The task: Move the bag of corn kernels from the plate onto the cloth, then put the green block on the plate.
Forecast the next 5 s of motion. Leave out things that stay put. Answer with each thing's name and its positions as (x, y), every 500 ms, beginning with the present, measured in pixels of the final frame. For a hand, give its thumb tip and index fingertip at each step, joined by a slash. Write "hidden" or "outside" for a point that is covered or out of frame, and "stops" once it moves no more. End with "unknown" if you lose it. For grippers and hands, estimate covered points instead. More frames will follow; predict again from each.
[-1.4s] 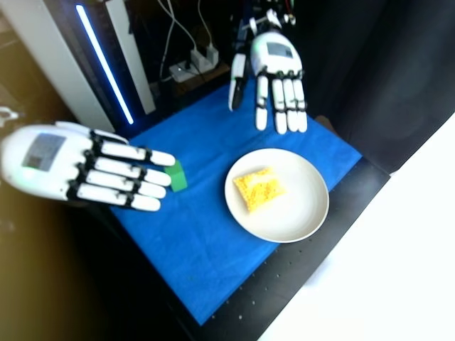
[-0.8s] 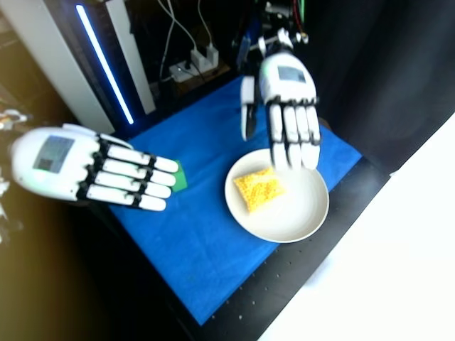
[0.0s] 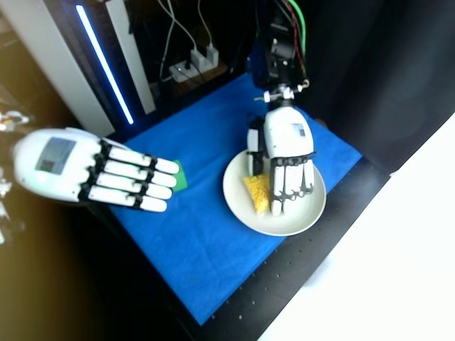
bag of yellow corn kernels: (265, 191) (268, 156) (263, 133) (248, 127) (232, 121) (223, 118) hidden hidden (223, 118) (223, 118) hidden
green block: (175, 176) (175, 176) (175, 176) hidden hidden hidden hidden hidden hidden (268, 185) (268, 185)
left robot hand: (132, 151)/(178, 168) (133, 151)/(178, 168) (138, 151)/(183, 167) (149, 153)/(196, 163) (161, 154)/(210, 159) (179, 153)/(225, 152) (207, 147)/(245, 142) (234, 141)/(264, 131) (255, 162)/(280, 154) (264, 168)/(298, 165) (236, 128)/(287, 119)
right robot hand: (255, 175)/(276, 214) (259, 147)/(281, 176) (258, 125)/(284, 147) (251, 110)/(285, 129) (243, 96)/(286, 112) (240, 87)/(287, 101) (243, 87)/(290, 100) (247, 86)/(292, 99) (249, 89)/(292, 101) (252, 93)/(291, 103) (254, 88)/(294, 99)

